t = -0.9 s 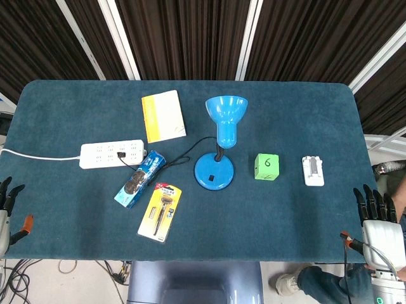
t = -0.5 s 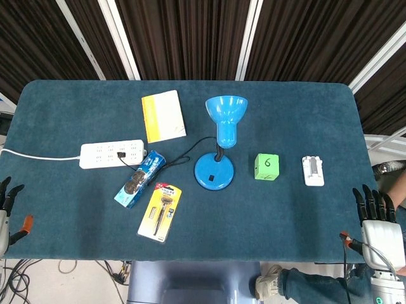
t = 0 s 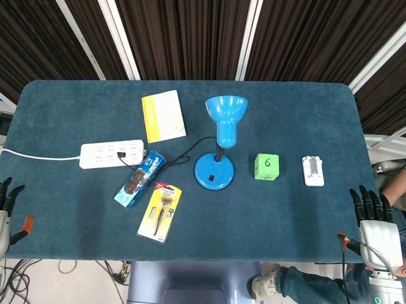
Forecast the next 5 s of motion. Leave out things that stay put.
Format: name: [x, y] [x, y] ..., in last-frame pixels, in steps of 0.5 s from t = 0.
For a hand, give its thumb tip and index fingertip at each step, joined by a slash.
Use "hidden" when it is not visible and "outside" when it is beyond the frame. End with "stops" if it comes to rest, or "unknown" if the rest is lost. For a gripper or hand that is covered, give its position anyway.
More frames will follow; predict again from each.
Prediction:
left robot hand: [30, 217]/[25, 186] [31, 216]/[25, 186] [30, 215]/[23, 186] [28, 215]/[20, 186] [25, 215]/[16, 185] stops
right robot hand: [339, 233]/[351, 189] [318, 232]/[325, 187] [285, 209]/[276, 178] [246, 203]/[233, 180] [227, 198]/[214, 178] [224, 195]/[211, 178] [224, 195]/[211, 178] [222, 199]/[210, 178] [221, 202]/[209, 179] [221, 204]/[209, 179] [223, 198]/[209, 178]

